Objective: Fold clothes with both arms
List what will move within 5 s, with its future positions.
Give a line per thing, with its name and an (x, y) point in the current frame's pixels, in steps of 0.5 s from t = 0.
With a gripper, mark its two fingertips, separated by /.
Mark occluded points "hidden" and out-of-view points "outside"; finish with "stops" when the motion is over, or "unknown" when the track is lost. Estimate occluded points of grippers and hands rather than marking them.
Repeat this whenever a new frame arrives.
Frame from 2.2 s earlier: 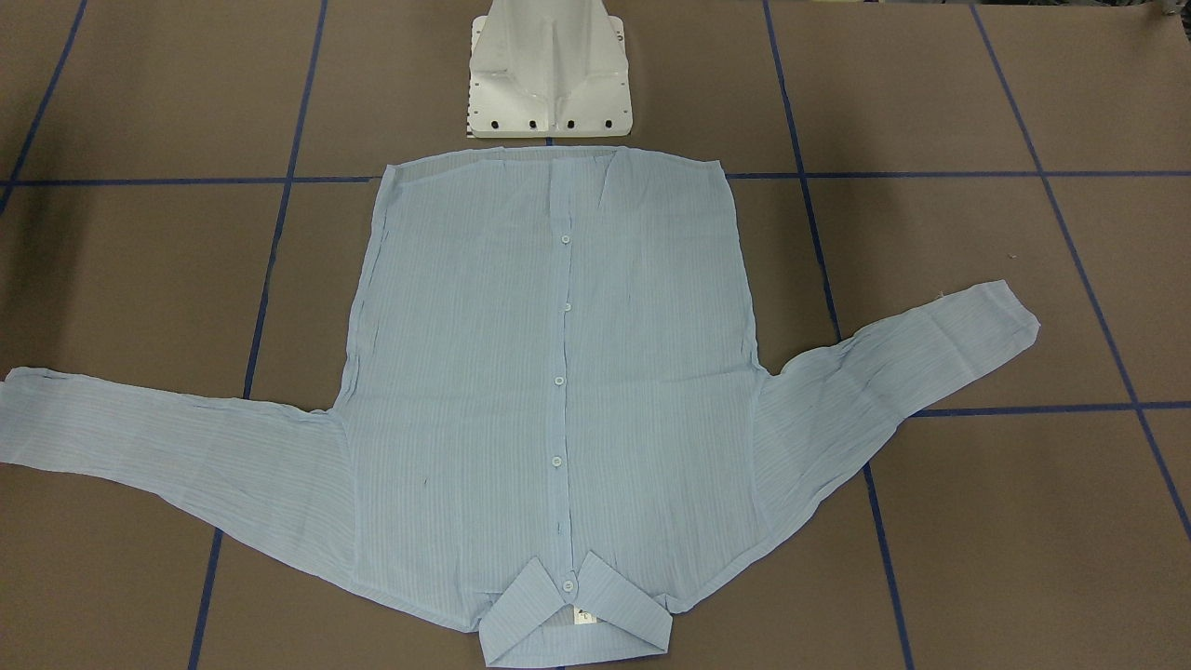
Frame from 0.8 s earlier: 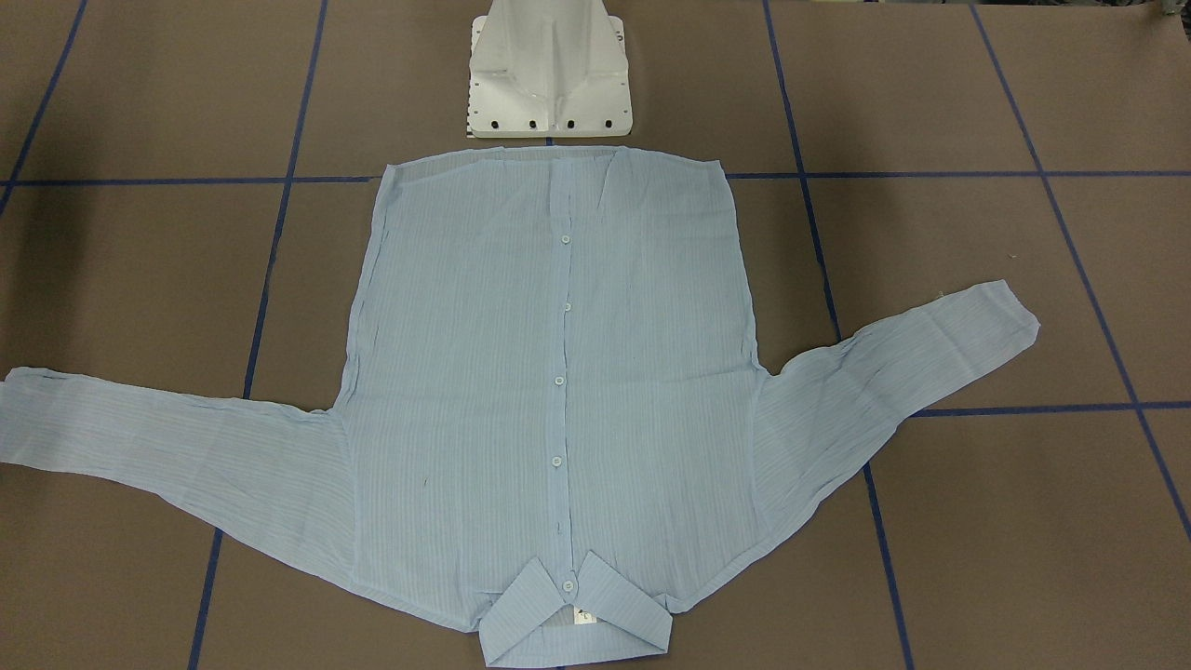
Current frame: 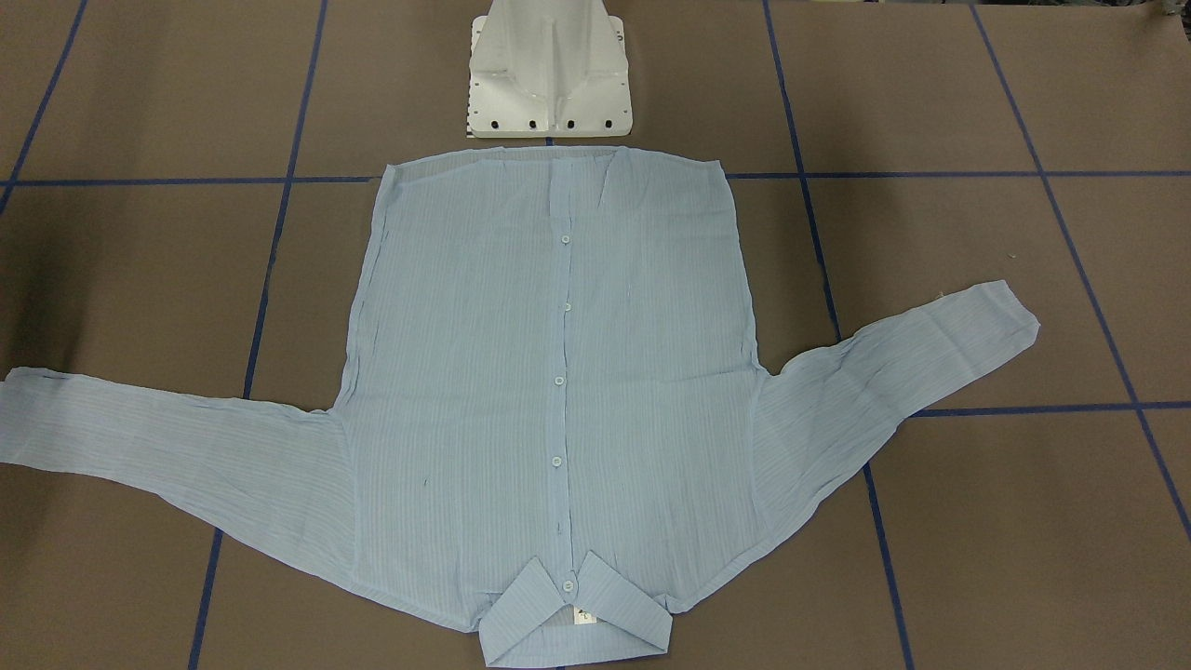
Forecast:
light blue button-up shirt: (540, 404) (540, 404) (540, 404) (540, 404) (540, 404) (540, 404) (541, 404) (553, 403) (573, 402) (581, 401) (588, 399)
robot's right gripper: outside outside outside outside (4, 437)/outside (3, 438)/outside outside (95, 428)/(95, 428) (391, 411)/(390, 411) (591, 410)/(590, 410) (637, 420)/(637, 420)

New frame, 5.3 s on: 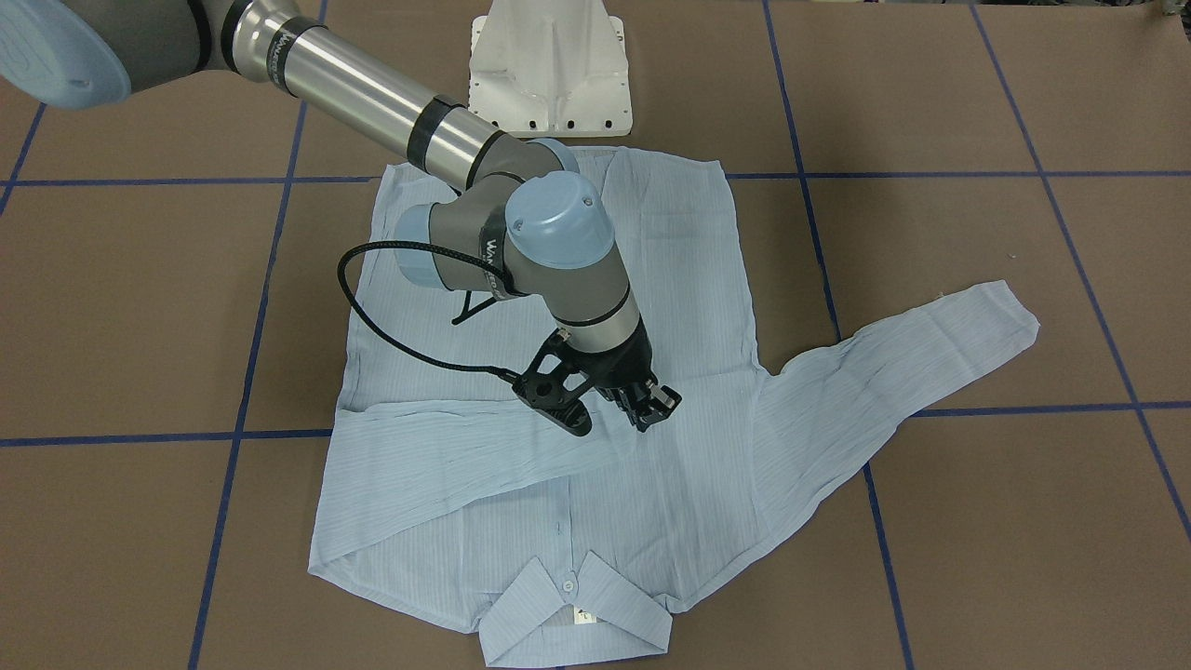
robot's left gripper: outside outside outside/(1164, 230) (1142, 267)/(1092, 261) (1056, 285)/(1009, 276) (1036, 291)/(992, 283) (1025, 295)/(984, 289) (1013, 295)/(977, 289) (997, 293)/(984, 291) (983, 288)/(983, 288) (931, 280)/(931, 280)
robot's right gripper: (643, 425)/(642, 424) (663, 427)/(637, 411) (663, 415)/(610, 383) (606, 399)/(557, 369) (603, 393)/(554, 364) (596, 394)/(548, 365) (596, 393)/(548, 365) (538, 380)/(494, 355) (508, 379)/(466, 352) (507, 379)/(466, 352) (490, 384)/(450, 356)

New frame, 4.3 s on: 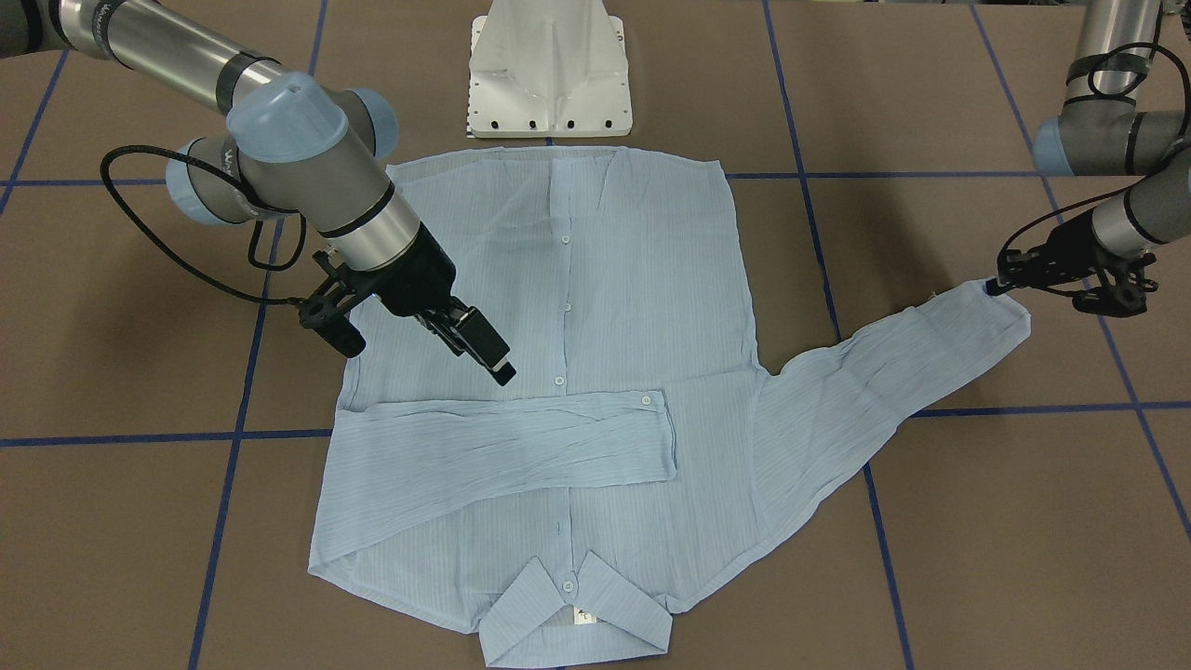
light blue button-up shirt: (592, 398) (590, 397) (580, 399) (570, 400) (561, 400) stops
robot's left gripper: (988, 290)/(988, 290) (955, 275)/(954, 275) (869, 322)/(868, 322) (718, 382)/(718, 382) (558, 397)/(558, 397) (476, 395)/(475, 395) (442, 359)/(408, 357) (503, 296)/(459, 285) (598, 271)/(561, 256) (649, 279)/(612, 264) (650, 281)/(613, 266)
robot's right gripper: (507, 379)/(466, 353) (503, 380)/(462, 353) (436, 396)/(397, 365) (366, 415)/(325, 385) (324, 411)/(281, 384) (298, 405)/(255, 378) (291, 402)/(247, 377) (381, 365)/(336, 344) (417, 246)/(374, 230) (442, 179)/(394, 159) (426, 181)/(381, 159)

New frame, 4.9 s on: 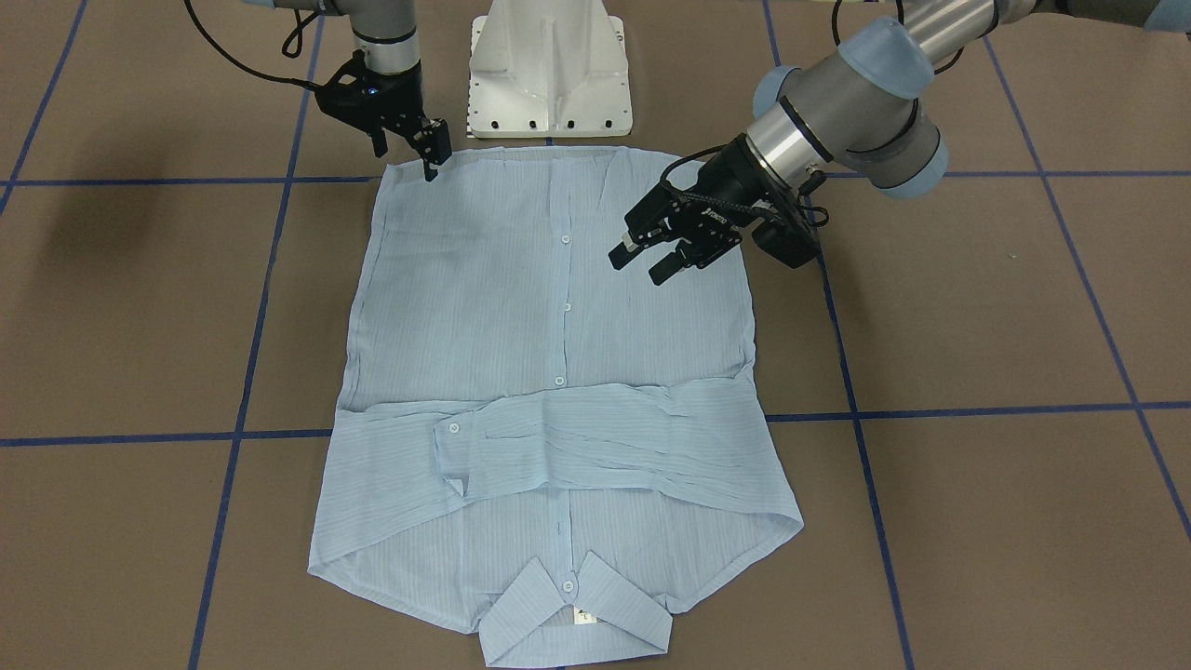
robot's left gripper: (650, 281)/(614, 266) (651, 282)/(614, 266) (652, 281)/(615, 266) (681, 285)/(646, 273) (758, 271)/(727, 267) (790, 271)/(755, 277) (770, 226)/(732, 235) (744, 198)/(714, 206) (737, 185)/(712, 192) (730, 179)/(711, 184) (722, 171)/(708, 175)
robot's right gripper: (429, 180)/(383, 158) (417, 184)/(378, 163) (404, 184)/(388, 176) (395, 180)/(395, 180) (395, 178)/(395, 178) (394, 178)/(394, 178) (397, 176)/(397, 176) stops

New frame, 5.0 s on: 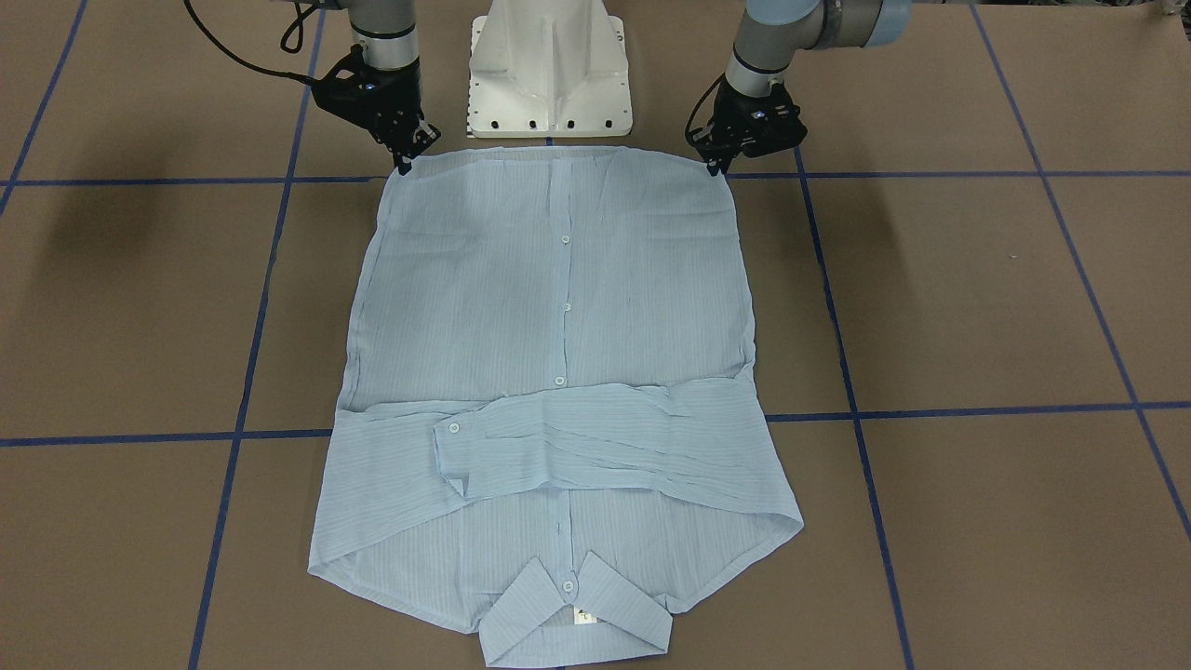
light blue button-up shirt: (556, 400) (556, 397) (556, 388) (555, 374) (555, 389) (556, 420) (556, 451) (556, 460) stops
robot's left gripper: (721, 171)/(708, 175) (714, 160)/(714, 161) (700, 113)/(699, 113) (709, 113)/(709, 113) (749, 186)/(749, 186) (772, 294)/(772, 294) (787, 409)/(786, 409) (815, 466)/(815, 466) (815, 492)/(815, 492) (806, 504)/(806, 504) (808, 504)/(806, 505)
robot's right gripper: (403, 173)/(403, 173) (405, 172)/(405, 172) (393, 137)/(393, 137) (385, 130)/(384, 129) (355, 186)/(355, 186) (317, 276)/(317, 275) (332, 408)/(332, 407) (343, 502)/(343, 502) (336, 527)/(336, 527) (305, 543)/(305, 543) (308, 544)/(308, 543)

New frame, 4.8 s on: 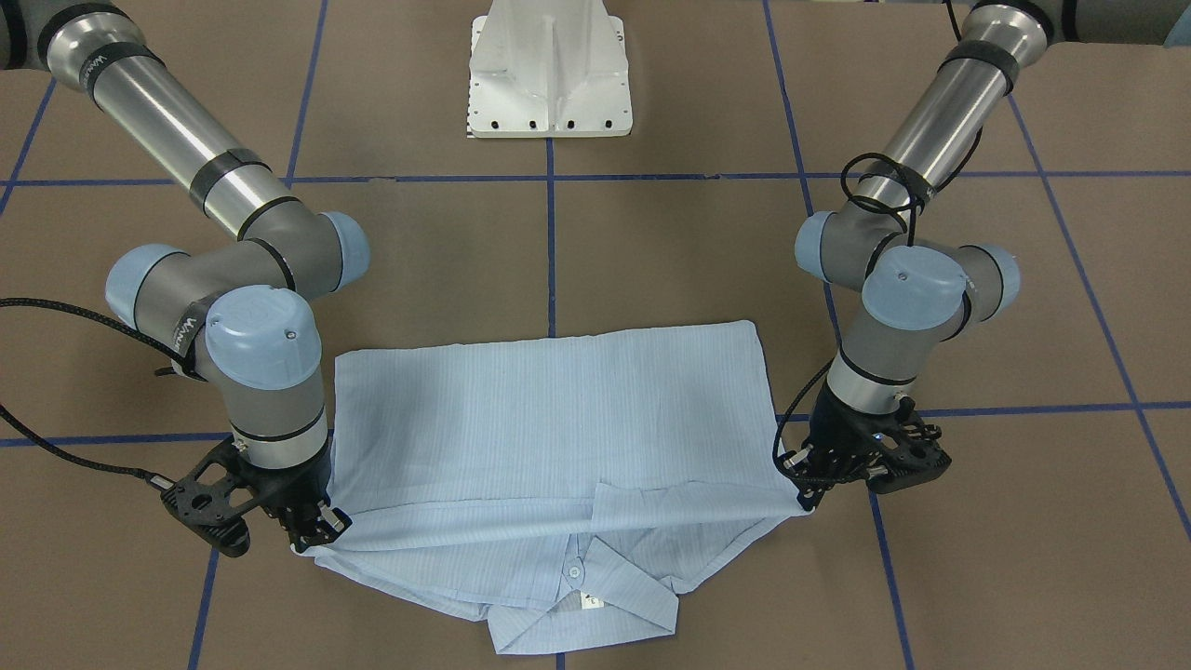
light blue button-up shirt: (555, 467) (555, 467) (555, 467) (555, 467) (555, 467) (555, 467) (555, 466) (554, 465) (513, 403) (471, 342) (447, 301)
robot's left gripper: (806, 505)/(805, 505) (814, 501)/(804, 504) (807, 465)/(795, 468) (814, 456)/(801, 458) (816, 455)/(803, 457) (816, 455)/(803, 457) (817, 452)/(803, 455) (822, 445)/(807, 447) (819, 442)/(804, 444) (797, 422)/(782, 424) (709, 346)/(695, 347)
robot's right gripper: (305, 544)/(304, 543) (325, 545)/(311, 536) (338, 480)/(287, 450) (344, 394)/(300, 362) (354, 381)/(324, 359) (348, 375)/(325, 358) (339, 366)/(339, 366) (342, 350)/(342, 350) (313, 249)/(313, 249) (333, 144)/(333, 144) (357, 77)/(357, 77)

